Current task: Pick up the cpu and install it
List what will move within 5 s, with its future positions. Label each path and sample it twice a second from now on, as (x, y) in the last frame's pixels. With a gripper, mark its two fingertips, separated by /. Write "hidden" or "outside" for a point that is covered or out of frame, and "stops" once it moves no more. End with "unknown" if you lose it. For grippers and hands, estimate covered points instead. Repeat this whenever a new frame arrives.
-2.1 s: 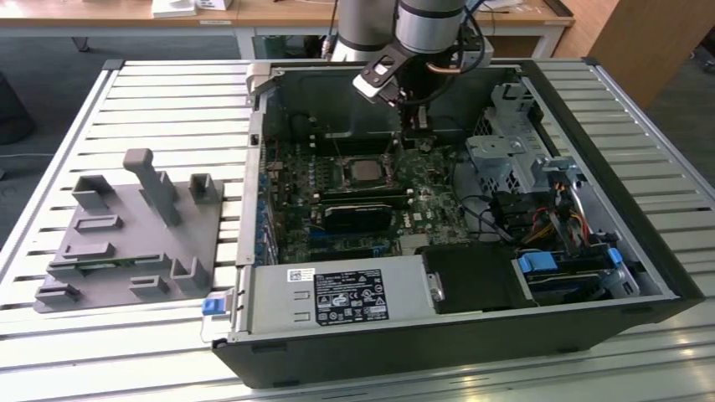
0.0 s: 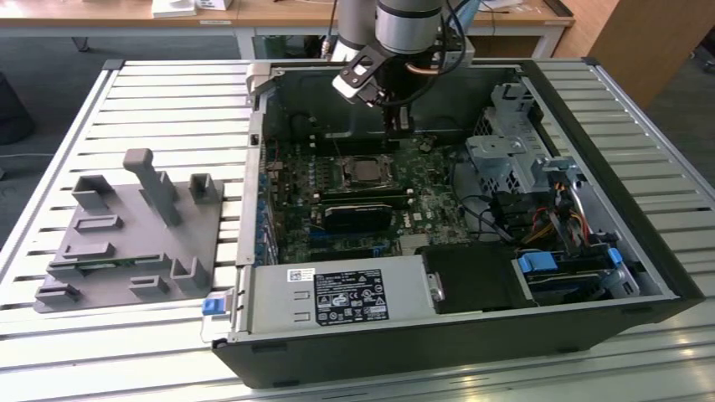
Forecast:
gripper: (390, 156)/(390, 156) (387, 157)/(387, 157) (387, 159)/(387, 159) (387, 160)/(387, 159) (387, 161)/(387, 160) (387, 162)/(386, 162) (386, 163)/(386, 163) (385, 165)/(385, 165) (382, 166)/(382, 166) (378, 167)/(378, 167) (376, 168)/(376, 167)

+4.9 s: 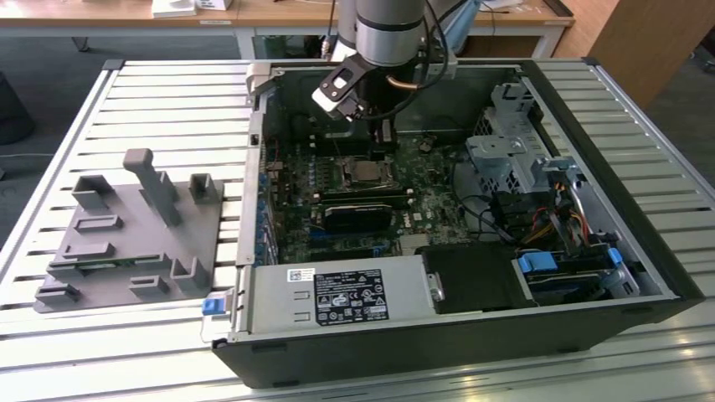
metal CPU socket lever: (380, 166) (378, 167) (377, 168) (376, 169) (374, 171) (374, 172) (373, 173) (372, 174) (370, 178) stops
gripper: (376, 168)/(376, 167) (375, 168)/(375, 168) (372, 170)/(372, 170) (368, 171)/(368, 171) (366, 172)/(366, 172) (365, 173)/(365, 173) (363, 174)/(363, 173) (360, 175)/(360, 175) (358, 178)/(358, 178) stops

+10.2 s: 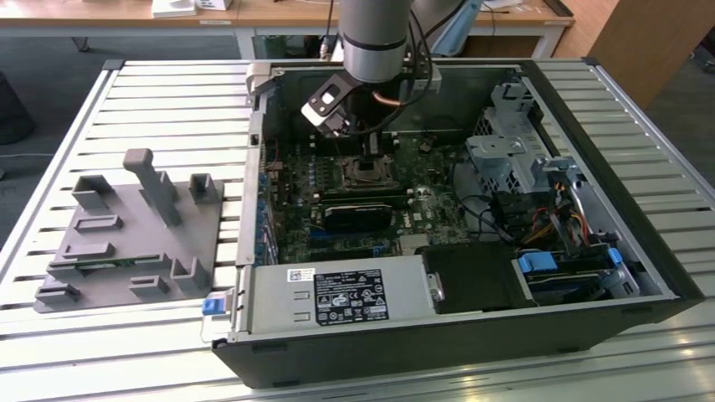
gripper: (366, 177)/(366, 176) (366, 176)/(366, 176) (366, 176)/(366, 175) (366, 175)/(366, 175) (366, 175)/(366, 174) (366, 174)/(366, 174) (367, 173)/(366, 173) (367, 169)/(367, 169) (367, 163)/(367, 163) (368, 158)/(368, 158) (368, 153)/(368, 153)

